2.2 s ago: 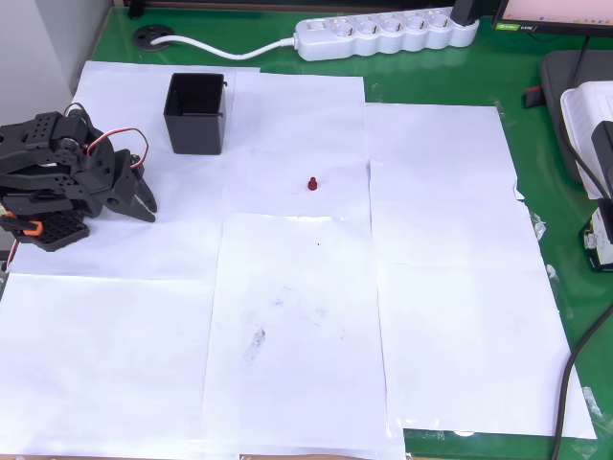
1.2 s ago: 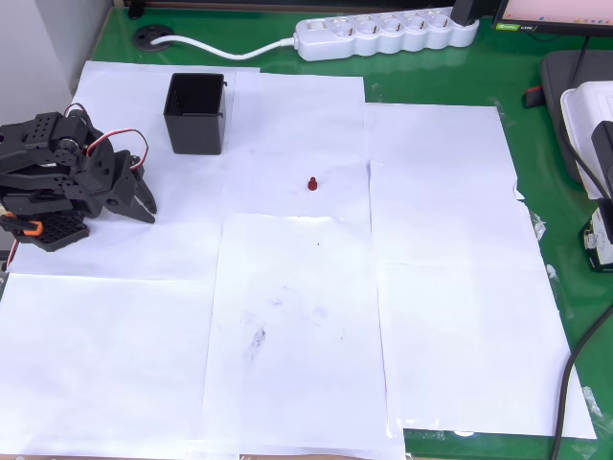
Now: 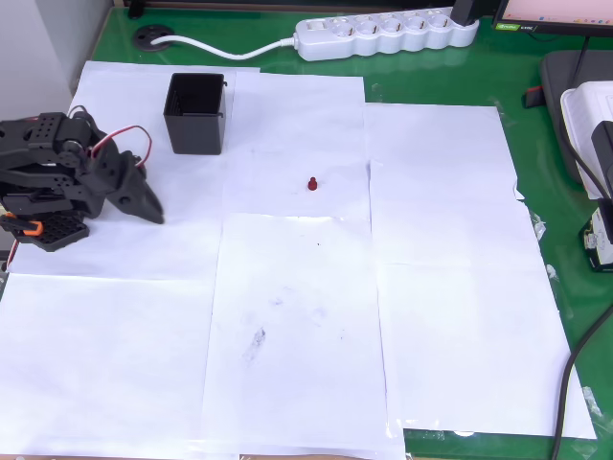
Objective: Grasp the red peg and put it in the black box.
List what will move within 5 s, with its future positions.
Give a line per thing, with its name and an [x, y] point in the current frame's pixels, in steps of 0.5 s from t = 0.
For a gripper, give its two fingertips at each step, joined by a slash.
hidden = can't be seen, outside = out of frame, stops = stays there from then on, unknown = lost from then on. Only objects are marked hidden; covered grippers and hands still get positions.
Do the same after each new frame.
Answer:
black gripper: [163, 222]/[163, 213] [225, 200]/[225, 191] [274, 165]/[273, 157] [276, 177]/[274, 170] [261, 188]/[258, 181] [276, 188]/[270, 176] [291, 189]/[282, 170] [306, 190]/[294, 165] [319, 195]/[308, 169] [328, 197]/[318, 170] [329, 198]/[320, 171]

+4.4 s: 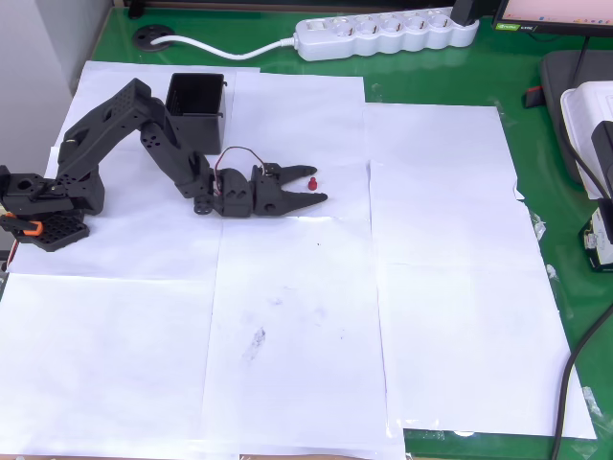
red peg: [312, 184] [312, 184] [312, 184] [312, 184] [313, 185] [315, 192] [317, 196] stops
black gripper: [328, 196]/[317, 170] [329, 197]/[319, 171] [330, 198]/[322, 172] [324, 200]/[315, 175] [320, 200]/[314, 181] [320, 200]/[317, 187] [322, 199]/[319, 191] [322, 199]/[319, 192] [326, 203]/[323, 187] [326, 206]/[323, 190] [325, 206]/[321, 195]

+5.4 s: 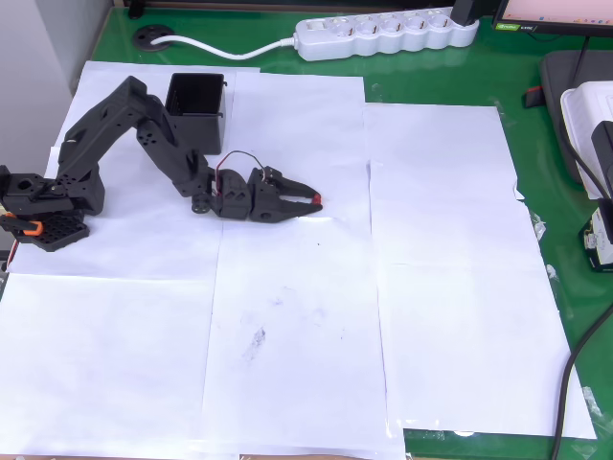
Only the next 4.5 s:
red peg: [317, 199] [319, 176] [287, 126] [255, 99] [221, 89] [188, 80] hidden hidden hidden hidden
black gripper: [323, 207]/[320, 195] [325, 184]/[321, 172] [292, 135]/[289, 121] [257, 109]/[255, 95] [221, 100]/[221, 86] [185, 90]/[187, 77] [189, 130]/[190, 117] [194, 171]/[193, 158] [183, 198]/[183, 186] [162, 216]/[164, 206]

